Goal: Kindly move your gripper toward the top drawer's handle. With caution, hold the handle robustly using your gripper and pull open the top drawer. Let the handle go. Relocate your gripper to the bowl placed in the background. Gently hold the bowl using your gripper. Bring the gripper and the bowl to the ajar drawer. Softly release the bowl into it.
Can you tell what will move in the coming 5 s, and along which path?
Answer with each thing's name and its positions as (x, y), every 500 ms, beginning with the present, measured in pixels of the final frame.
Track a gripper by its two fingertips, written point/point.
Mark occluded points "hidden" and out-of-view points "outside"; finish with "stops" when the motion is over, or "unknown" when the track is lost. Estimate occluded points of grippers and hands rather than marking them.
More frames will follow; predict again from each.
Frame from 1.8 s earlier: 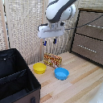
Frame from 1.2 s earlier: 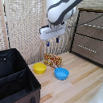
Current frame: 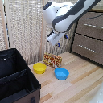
brown fabric drawer with metal handle: (92, 25) (92, 25) (92, 25) (92, 25) (92, 25) (92, 25) (92, 25) (92, 25) (92, 25) (91, 26) (89, 28)
gripper: (66, 38)/(60, 45) (68, 35)/(62, 42) (70, 31)/(65, 39) (73, 28)/(69, 37) (81, 24)/(77, 34) (90, 22)/(86, 31) (97, 21)/(93, 31) (99, 23)/(95, 33) (98, 26)/(96, 30) (95, 27)/(95, 28) (88, 29)/(87, 31)

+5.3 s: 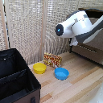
gripper: (83, 31)/(83, 33) (79, 32)/(77, 38) (71, 33)/(68, 42) (66, 36)/(62, 45) (66, 41)/(61, 49) (62, 47)/(57, 53) (56, 48)/(50, 53) (54, 52)/(46, 56) (52, 57)/(44, 59) (51, 57)/(42, 58) (51, 60)/(42, 60)

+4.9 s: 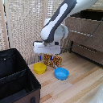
yellow bowl: (40, 68) (40, 68) (40, 68) (40, 68) (38, 69) (39, 63) (39, 57) (42, 44) (47, 29) (56, 17) (65, 8)
red and yellow patterned box: (53, 60) (53, 60) (53, 60) (54, 59) (56, 61) stops
gripper: (51, 59)/(42, 59) (51, 64)/(42, 64) (50, 66)/(41, 65) (49, 69)/(40, 69) (46, 72)/(41, 72) (43, 70)/(43, 70) (45, 59)/(45, 59) (49, 45)/(49, 45) (54, 31)/(54, 31) (63, 20)/(63, 20) (72, 10)/(71, 10)

